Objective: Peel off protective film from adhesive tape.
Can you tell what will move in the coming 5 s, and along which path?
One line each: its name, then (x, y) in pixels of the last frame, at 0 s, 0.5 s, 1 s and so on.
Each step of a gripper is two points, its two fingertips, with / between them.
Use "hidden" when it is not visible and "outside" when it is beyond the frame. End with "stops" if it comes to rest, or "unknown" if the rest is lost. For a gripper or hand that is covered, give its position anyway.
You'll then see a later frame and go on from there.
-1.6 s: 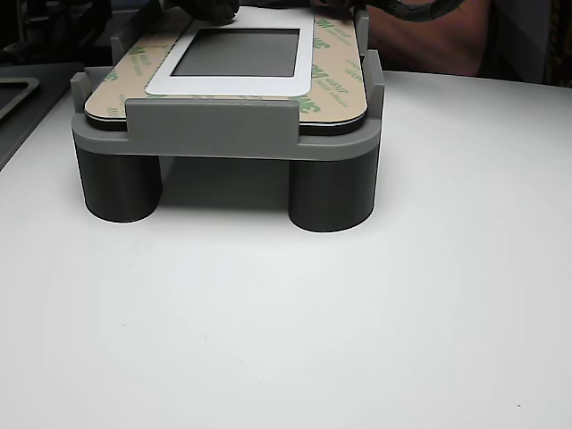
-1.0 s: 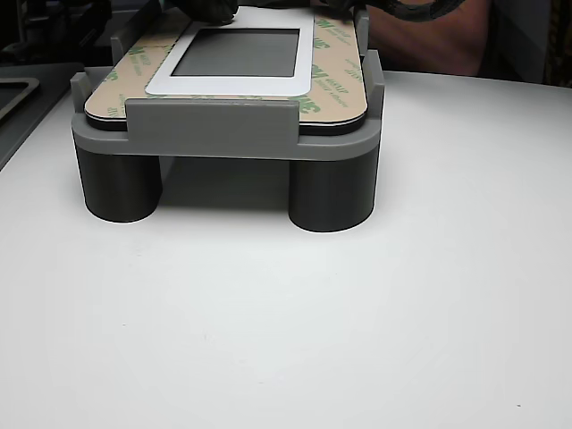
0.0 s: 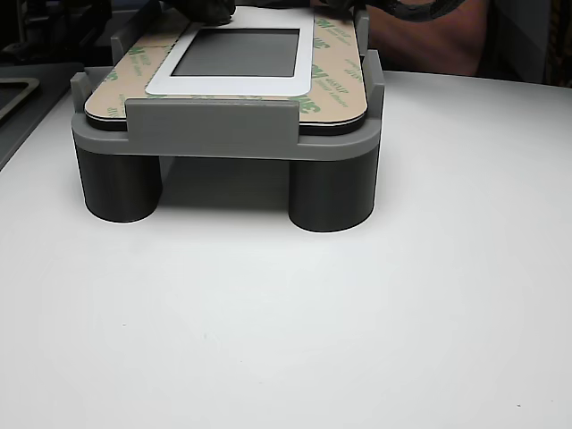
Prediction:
left gripper: (223, 23)/(231, 14) (221, 23)/(229, 14) (219, 22)/(227, 13) (218, 22)/(226, 13) (216, 21)/(224, 12) (214, 21)/(222, 12) (214, 18)/(222, 10) (214, 16)/(222, 8) (213, 13)/(221, 6) (210, 9)/(219, 3) (208, 6)/(217, 1)

